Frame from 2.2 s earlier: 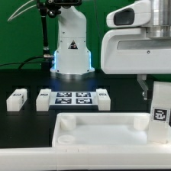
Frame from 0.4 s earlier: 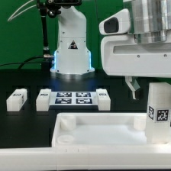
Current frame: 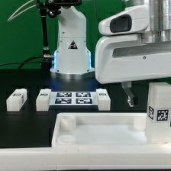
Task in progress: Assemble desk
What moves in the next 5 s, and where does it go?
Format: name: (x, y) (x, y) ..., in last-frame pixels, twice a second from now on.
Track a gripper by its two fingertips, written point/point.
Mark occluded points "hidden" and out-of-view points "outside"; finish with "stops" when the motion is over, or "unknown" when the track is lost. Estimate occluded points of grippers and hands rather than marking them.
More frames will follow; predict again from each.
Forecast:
white tagged desk leg: (159, 114) (158, 114) (157, 114) (158, 114) (157, 114) (150, 114) stops
white desk top: (112, 133) (112, 133) (112, 133) (112, 131) (110, 129) (104, 130) stops
gripper: (139, 104)/outside (146, 103)/outside (149, 102)/(166, 103) (155, 96)/(163, 101) (160, 100)/(161, 105) (161, 98)/(161, 108) (164, 73)/(169, 81) (164, 72)/(169, 80) (169, 61)/outside (161, 62)/outside (144, 70)/outside

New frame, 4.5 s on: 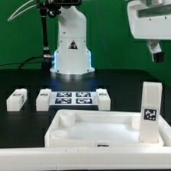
white tagged desk leg: (103, 99) (103, 99) (103, 99) (103, 99) (103, 99) (103, 99) (103, 99) (103, 99) (102, 99) (101, 99) (99, 97)
gripper: (161, 62)/outside (144, 70)/outside (131, 81)/(162, 82) (116, 92)/(144, 90) (103, 95)/(130, 92) (94, 94)/(119, 94) (92, 96)/(117, 96) (90, 98)/(114, 100) (91, 101)/(114, 103) (97, 101)/(107, 102) (95, 99)/(106, 100)

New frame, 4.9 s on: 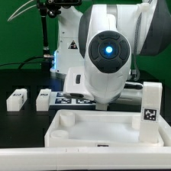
white tagged desk leg: (101, 99) (89, 92) (77, 85) (71, 71) (66, 70) (64, 73) (63, 77) (62, 89) (61, 100) (62, 106) (60, 108)
gripper: (96, 101)/(107, 102) (79, 85)/(91, 85) (68, 84)/(80, 84) (59, 64)/(74, 63) (57, 66)/(72, 66) (60, 57)/(76, 57) (56, 57)/(73, 58) (51, 75)/(68, 77) (54, 85)/(70, 86) (54, 91)/(71, 93) (54, 93)/(71, 95)

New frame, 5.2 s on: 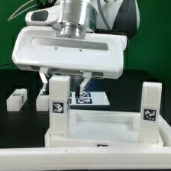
white tagged desk leg: (150, 114) (150, 114) (150, 114) (150, 114) (150, 114) (153, 112) (157, 111) (158, 111) stops
white tagged desk leg: (59, 108) (59, 108) (59, 107) (59, 107) (59, 107) (62, 108) (66, 109) (69, 110) (67, 110) stops
white desk top: (104, 130) (104, 130) (104, 130) (104, 130) (104, 130) (107, 130) (111, 130) (111, 130) (112, 131) stops
gripper: (50, 93)/(75, 96) (44, 93)/(80, 97) (32, 82)/(69, 85) (34, 79)/(72, 79) (46, 88)/(84, 88) (49, 88)/(80, 88) (58, 88)/(73, 89) (65, 88)/(73, 92) (67, 88)/(71, 94) (62, 89)/(86, 94) (51, 94)/(86, 93)

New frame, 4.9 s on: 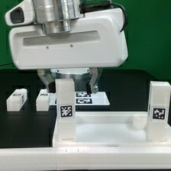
gripper: (57, 92)/(89, 93) (47, 96)/(85, 91) (57, 95)/(74, 94) (60, 95)/(70, 97) (70, 94)/(71, 98) (58, 94)/(82, 96) (45, 97)/(81, 95) (50, 98)/(76, 96) (53, 97)/(69, 98) (54, 96)/(57, 99) (57, 94)/(63, 100)

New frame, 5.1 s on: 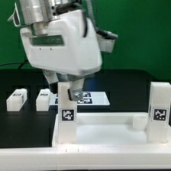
gripper: (56, 93)/(71, 99) (52, 95)/(82, 97) (46, 98)/(83, 96) (56, 97)/(71, 97) (64, 94)/(72, 98) (69, 95)/(67, 100) (69, 95)/(64, 100) (72, 90)/(62, 101) (91, 69)/(84, 76) (93, 69)/(87, 76) (113, 72)/(116, 82)

